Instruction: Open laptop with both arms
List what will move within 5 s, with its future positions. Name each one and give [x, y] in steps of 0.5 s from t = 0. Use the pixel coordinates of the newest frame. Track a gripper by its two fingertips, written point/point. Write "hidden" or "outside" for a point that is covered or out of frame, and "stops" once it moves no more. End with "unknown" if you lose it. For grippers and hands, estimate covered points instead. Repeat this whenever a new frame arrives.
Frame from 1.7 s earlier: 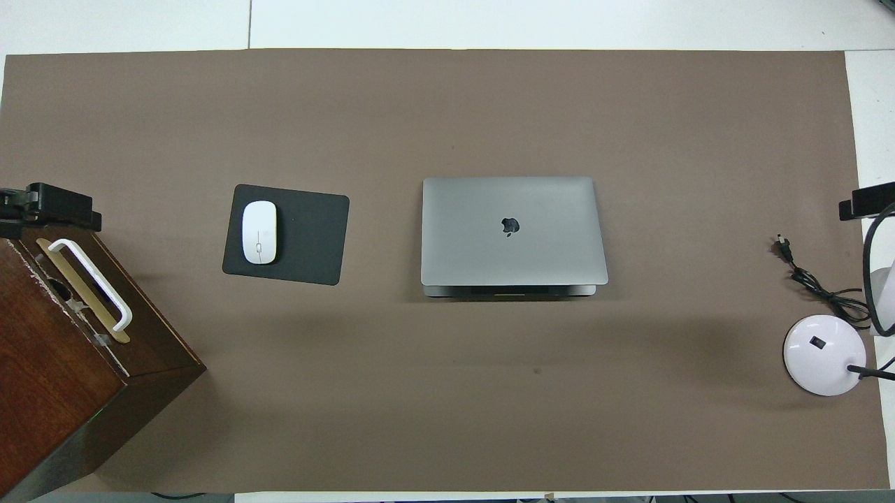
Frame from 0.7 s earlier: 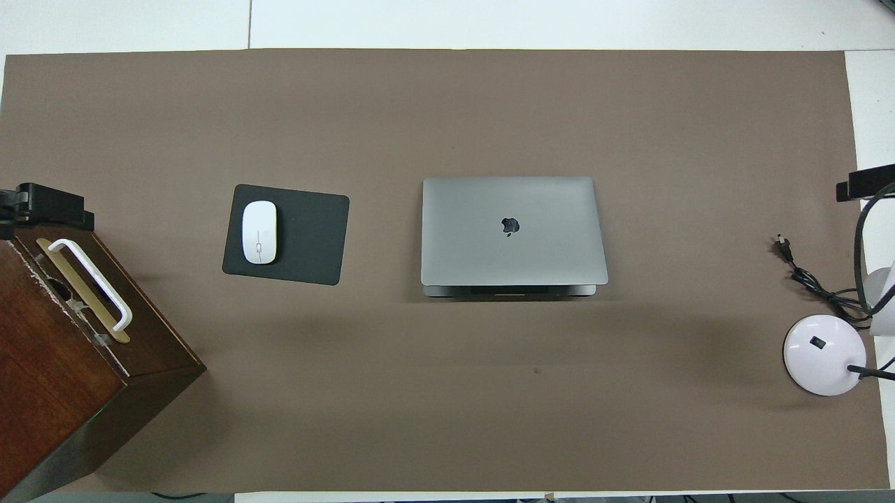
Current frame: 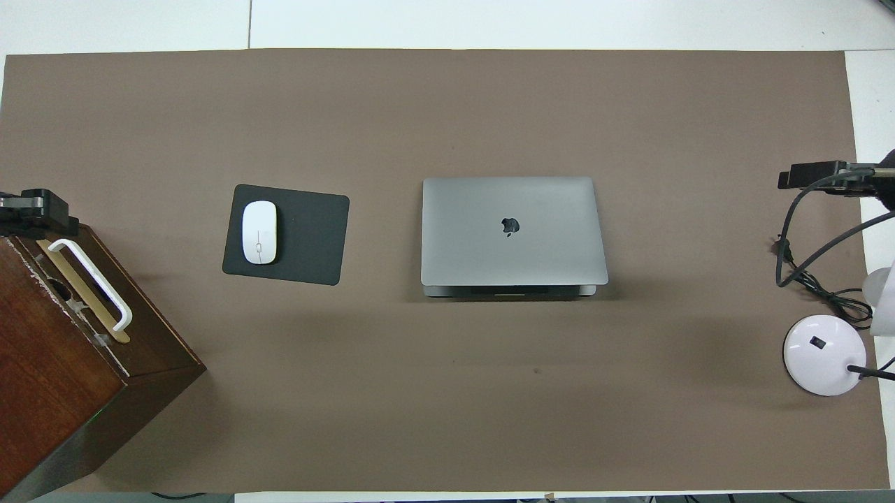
robot's left gripper: [72, 226]/[34, 230] [68, 227]/[68, 227] [142, 222]/[141, 222] [218, 249]/[218, 248] [292, 266]/[292, 266] [342, 276]/[341, 276] [372, 277]/[371, 277] [392, 279]/[391, 279] [405, 286]/[404, 285] [415, 271]/[415, 271] [421, 264]/[421, 264]
robot's right gripper: [850, 184]/[786, 178] [809, 201]/[753, 187] [750, 225]/[703, 206] [678, 261]/[642, 230] [610, 294]/[577, 260] [587, 302]/[554, 271] [565, 304]/[532, 274] [555, 305]/[522, 276] [555, 304]/[522, 275] [553, 299]/[521, 270] [555, 294]/[523, 265]

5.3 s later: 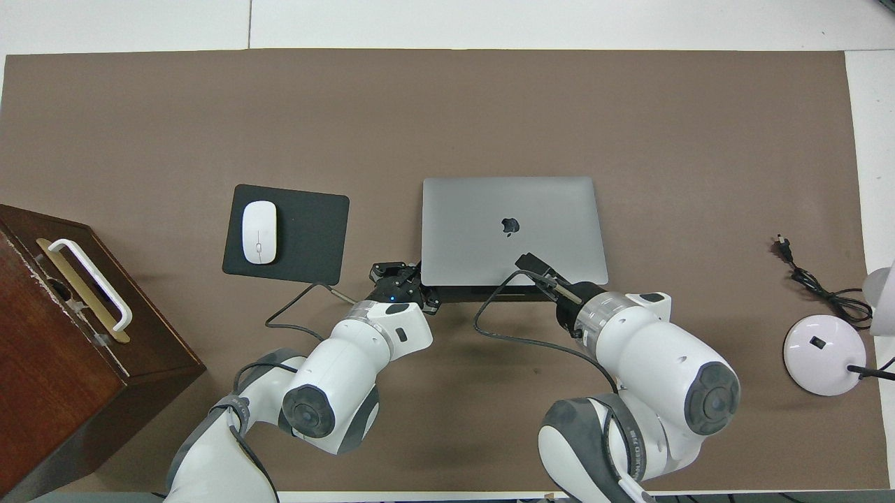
robot's right gripper: [554, 290]/[521, 261] [554, 290]/[521, 260] [554, 287]/[521, 257] [553, 285]/[521, 255] [551, 268]/[519, 236] [552, 256]/[520, 223] [552, 250]/[521, 215] [553, 231]/[522, 194] [554, 212]/[523, 175] [553, 197]/[522, 158] [562, 173]/[528, 134]

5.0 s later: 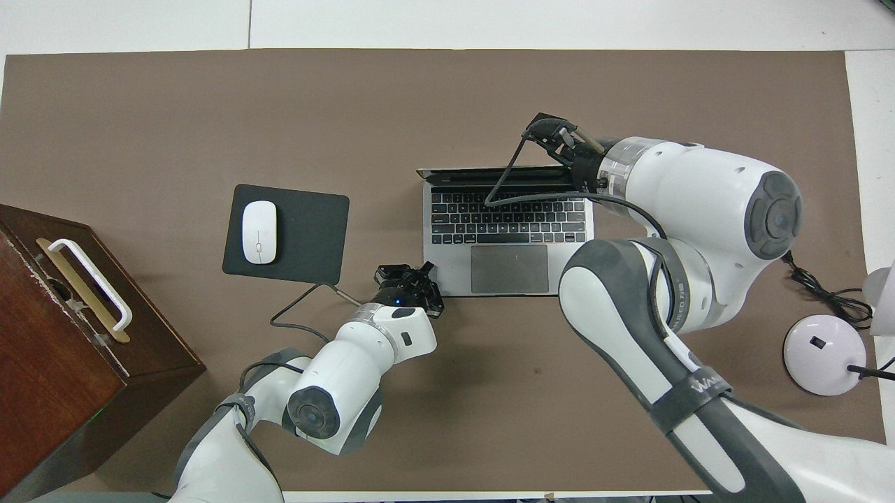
silver laptop: [513, 231] [513, 219] stops
robot's left gripper: [430, 264]/[430, 264] [430, 264]/[430, 264] [430, 264]/[430, 264] [430, 264]/[430, 264] [430, 264]/[430, 263] [443, 262]/[443, 262] [452, 259]/[451, 258] [431, 249]/[431, 249] [329, 232]/[329, 232] [204, 232]/[199, 232] [110, 233]/[45, 238]
robot's right gripper: [561, 175]/[527, 136] [574, 149]/[538, 110] [584, 139]/[547, 101] [593, 136]/[555, 98] [606, 150]/[564, 112] [697, 148]/[639, 112] [893, 166]/[818, 154] outside/[873, 179] outside/[817, 196] outside/[817, 196] outside/[817, 213]

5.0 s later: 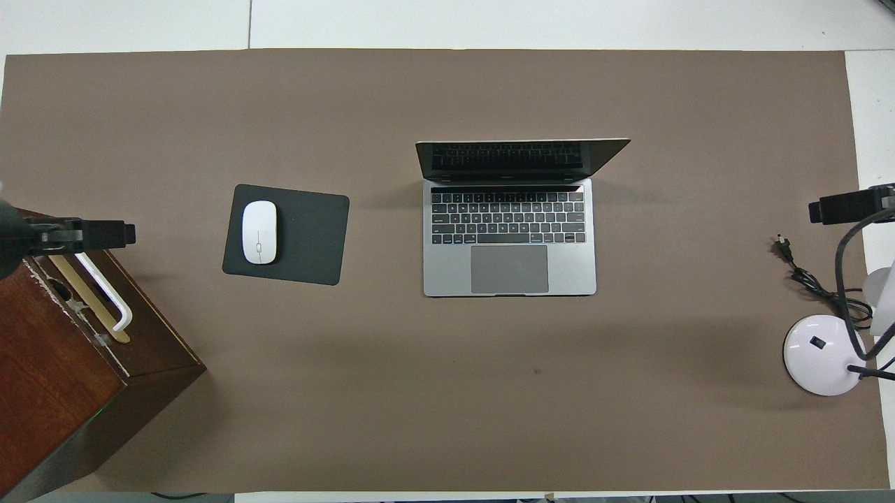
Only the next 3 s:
robot's left gripper: [115, 233]/[54, 237] [69, 241]/outside [46, 240]/outside [61, 263]/outside [67, 258]/outside stops

